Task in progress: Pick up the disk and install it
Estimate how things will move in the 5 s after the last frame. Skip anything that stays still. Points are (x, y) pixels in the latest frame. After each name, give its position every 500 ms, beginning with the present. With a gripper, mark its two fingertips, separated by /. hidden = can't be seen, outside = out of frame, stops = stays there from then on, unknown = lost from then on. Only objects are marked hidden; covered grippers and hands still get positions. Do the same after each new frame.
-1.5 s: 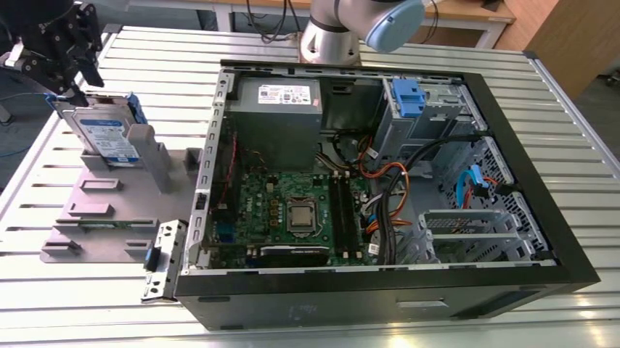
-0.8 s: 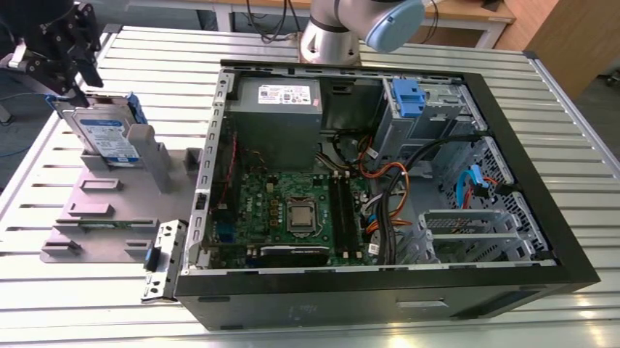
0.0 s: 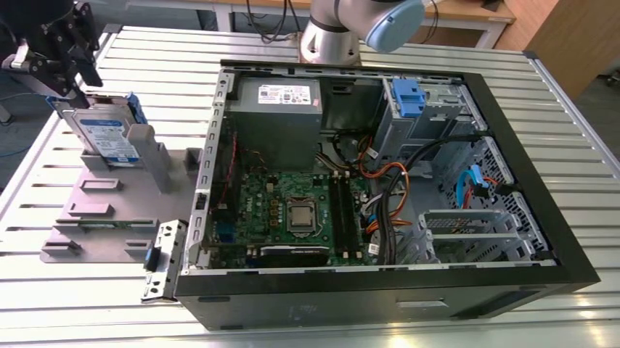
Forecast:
gripper: (94, 87)/(81, 106) (95, 82)/(78, 108) (98, 85)/(80, 113) (100, 90)/(83, 118) (103, 95)/(86, 122) (105, 98)/(88, 126) (105, 99)/(89, 126) (105, 99)/(89, 126) (103, 105)/(93, 123) stops

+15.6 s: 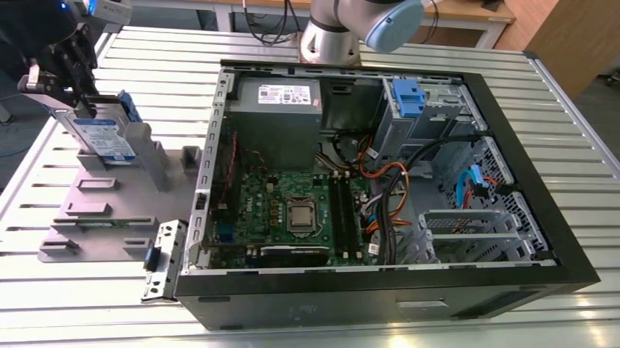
hard disk in blue caddy: (100, 128) (99, 127) (99, 126) (98, 125) (98, 124) (98, 123) (98, 123) (96, 120) (94, 114) (90, 107) (85, 99)
gripper: (93, 103)/(86, 116) (93, 103)/(86, 116) (93, 103)/(86, 115) (90, 99)/(84, 111) (90, 98)/(84, 111) (90, 98)/(83, 111) (90, 98)/(83, 110) (88, 94)/(81, 107) (83, 87)/(76, 100) (77, 77)/(70, 90) (71, 66)/(63, 79)

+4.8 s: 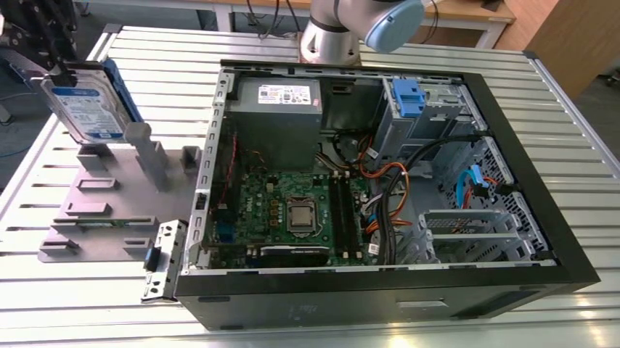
hard disk in blue caddy: (87, 102) (82, 93) (77, 83) (71, 72) (63, 59) (57, 47) (52, 39) (48, 33) (49, 33) (50, 33) (57, 33)
gripper: (74, 71)/(66, 84) (67, 60)/(59, 73) (60, 48)/(51, 61) (50, 32)/(41, 45) (41, 16)/(31, 29) outside/(19, 11) outside outside outside outside outside

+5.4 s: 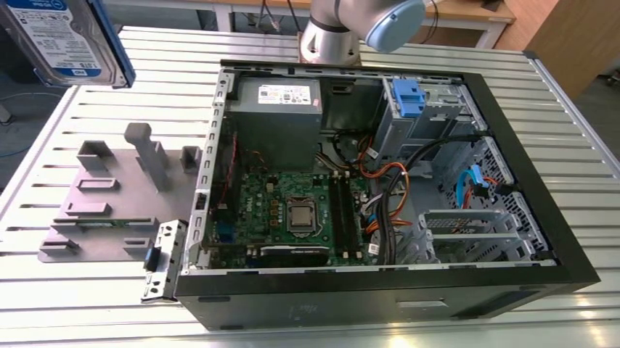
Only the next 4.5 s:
hard disk in blue caddy: (63, 34) (75, 35) (88, 35) (103, 36) (116, 37) (127, 37) (136, 38) (145, 38) stops

